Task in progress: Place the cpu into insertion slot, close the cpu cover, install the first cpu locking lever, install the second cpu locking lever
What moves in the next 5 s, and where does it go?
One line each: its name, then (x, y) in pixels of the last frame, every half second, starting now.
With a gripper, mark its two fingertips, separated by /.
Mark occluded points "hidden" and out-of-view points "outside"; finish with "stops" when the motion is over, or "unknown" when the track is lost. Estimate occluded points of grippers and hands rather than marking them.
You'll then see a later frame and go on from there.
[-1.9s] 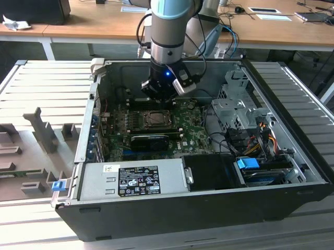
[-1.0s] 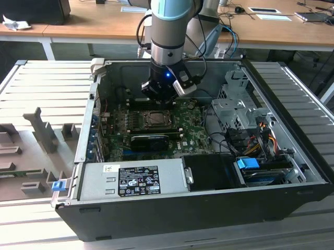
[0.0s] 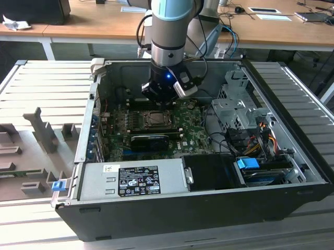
gripper: (164, 114)/(164, 114) (164, 116)/(164, 116) (165, 116)/(164, 116) (165, 113)/(165, 113) (165, 113)/(165, 113) (166, 116)/(165, 116) (166, 117)/(166, 117) (166, 116)/(166, 116) (166, 116)/(166, 116) (167, 118)/(167, 118) (167, 120)/(167, 120)

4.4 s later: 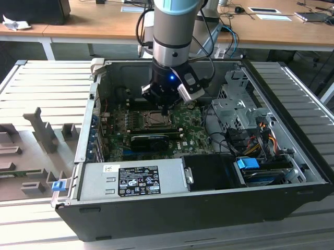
gripper: (167, 118)/(166, 118) (167, 120)/(167, 120) (167, 121)/(167, 122) (168, 124)/(168, 124) (168, 125)/(168, 125) (168, 125)/(168, 125) (168, 126)/(167, 126) (167, 126)/(167, 126) (166, 125)/(166, 125) (163, 126)/(163, 126) (161, 127)/(160, 127)

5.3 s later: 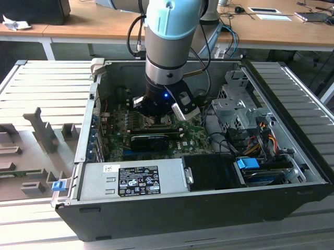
gripper: (159, 127)/(159, 127) (158, 127)/(158, 127) (157, 128)/(156, 128) (156, 129)/(156, 129) (156, 129)/(156, 129) (154, 130)/(154, 130) (152, 131)/(152, 131) stops

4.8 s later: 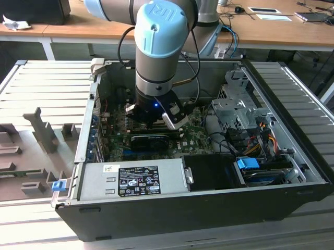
gripper: (152, 131)/(152, 131) (151, 131)/(151, 131) (150, 131)/(149, 132) (149, 131)/(148, 131) (149, 132)/(148, 133) (147, 132)/(147, 132) (147, 133)/(146, 133) (146, 133)/(146, 133) (146, 133)/(146, 133) (144, 132)/(144, 132) (144, 130)/(144, 130)

